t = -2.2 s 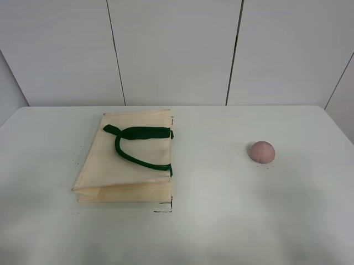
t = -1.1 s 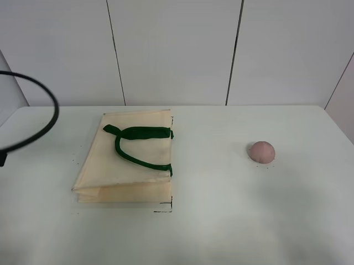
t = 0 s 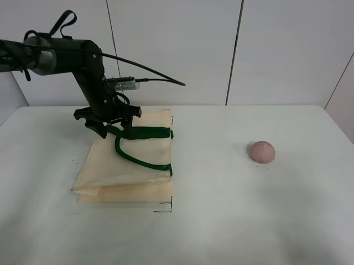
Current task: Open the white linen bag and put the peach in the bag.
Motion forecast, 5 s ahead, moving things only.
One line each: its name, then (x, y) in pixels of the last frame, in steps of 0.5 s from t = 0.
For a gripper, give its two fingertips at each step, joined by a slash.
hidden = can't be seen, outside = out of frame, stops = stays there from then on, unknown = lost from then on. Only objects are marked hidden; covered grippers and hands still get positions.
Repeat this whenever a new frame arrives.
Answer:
white linen bag with green handles: (128, 157) (128, 157) (128, 157) (128, 157) (126, 156) (125, 151) (123, 146) stops
pink peach: (262, 152) (262, 152) (262, 152) (262, 152) (262, 152) (262, 152) (262, 152) (262, 152) (262, 152) (241, 140) (211, 122)
left gripper: (104, 138)/(129, 135) (110, 144)/(127, 142) (115, 150)/(125, 149) (119, 148)/(123, 147) (115, 110)/(119, 109) (111, 82)/(115, 81) (108, 58)/(111, 57) (107, 52)/(111, 51) stops
right gripper: outside outside outside outside outside outside outside (263, 136)/(300, 131) (250, 148)/(282, 144) (226, 141)/(249, 135) (200, 123)/(213, 114)

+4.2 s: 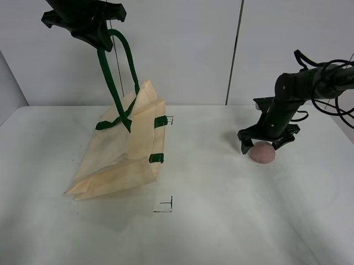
pink peach: (262, 152) (232, 134) (201, 117) (172, 100) (160, 112) (148, 125) (137, 136) (130, 144) stops
right gripper: (244, 154)/(274, 149) (218, 135)/(238, 128) (192, 117)/(201, 107) (167, 99)/(165, 87) (155, 112)/(152, 101) (142, 124)/(140, 115) (133, 136)/(131, 127) (134, 147)/(135, 132) (175, 146)/(198, 135) (231, 136)/(262, 133) (249, 134)/(282, 134)

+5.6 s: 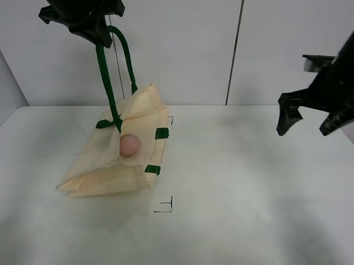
white linen bag with green handles: (120, 146) (120, 146) (120, 148) (121, 153) (121, 157) stops
left gripper: (106, 47)/(110, 47) (106, 47)/(110, 47) (109, 53)/(113, 53) (117, 70)/(121, 69) (129, 123)/(135, 122) (109, 121)/(131, 124) (81, 119)/(104, 119) (51, 119)/(77, 118) (8, 130)/(37, 129) outside outside
right gripper: (280, 135)/(324, 135) (314, 183)/(353, 182) outside outside outside outside outside outside outside outside outside

